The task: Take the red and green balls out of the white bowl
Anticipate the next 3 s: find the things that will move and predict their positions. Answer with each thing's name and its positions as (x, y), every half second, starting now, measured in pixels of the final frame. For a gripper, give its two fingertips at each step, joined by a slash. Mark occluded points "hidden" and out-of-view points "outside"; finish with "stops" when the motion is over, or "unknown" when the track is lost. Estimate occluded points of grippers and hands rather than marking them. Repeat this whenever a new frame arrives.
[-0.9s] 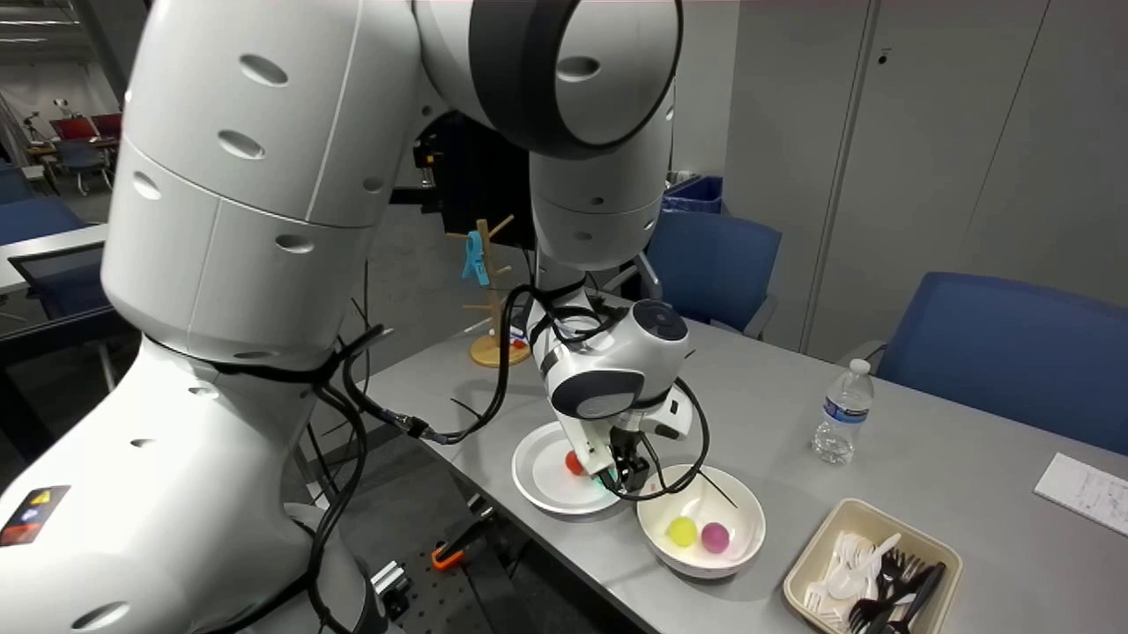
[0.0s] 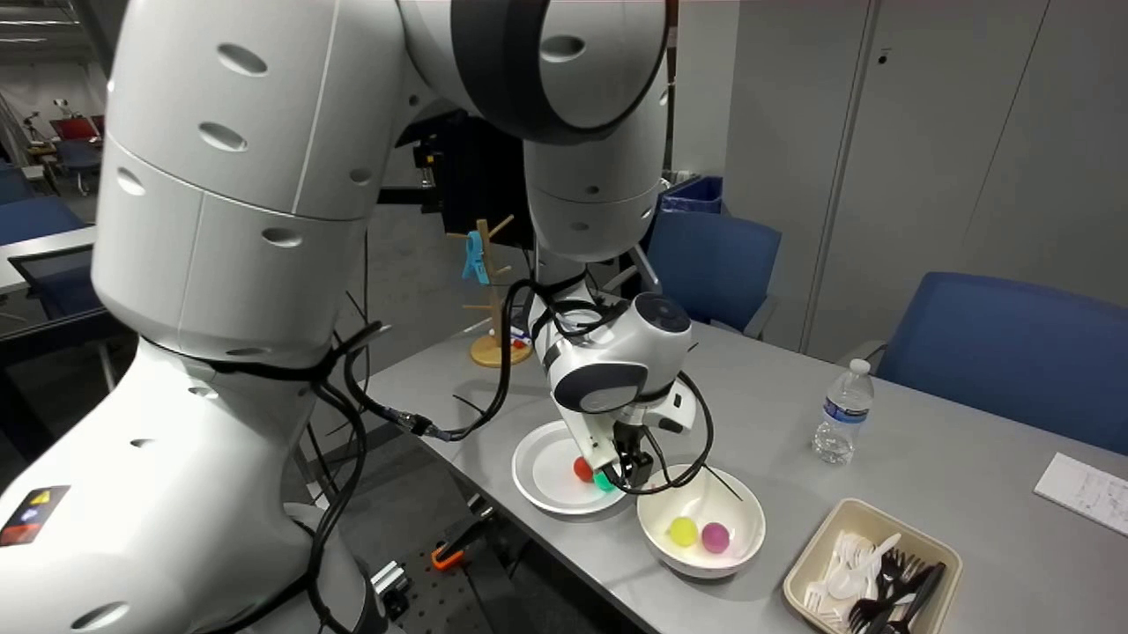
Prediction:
gripper: (623, 481)/(598, 439) (625, 463)/(597, 424) (640, 434)/(602, 404) (661, 418)/(618, 396) (663, 403)/(621, 383) stops

